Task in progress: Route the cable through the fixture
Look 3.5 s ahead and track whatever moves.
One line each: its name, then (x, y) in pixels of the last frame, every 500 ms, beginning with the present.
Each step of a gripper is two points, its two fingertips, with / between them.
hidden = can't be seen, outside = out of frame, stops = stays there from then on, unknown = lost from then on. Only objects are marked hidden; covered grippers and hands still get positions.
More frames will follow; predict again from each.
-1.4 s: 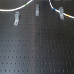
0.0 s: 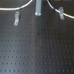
white cable with colored bands: (38, 5) (38, 4) (37, 3) (37, 4) (37, 4) (37, 5) (37, 6) (37, 6)
robot gripper: outside outside (37, 3)/(36, 1) (36, 4)/(36, 3) (34, 3)/(34, 2) (33, 4)/(34, 3) (33, 5)/(34, 4) (33, 6)/(34, 4)

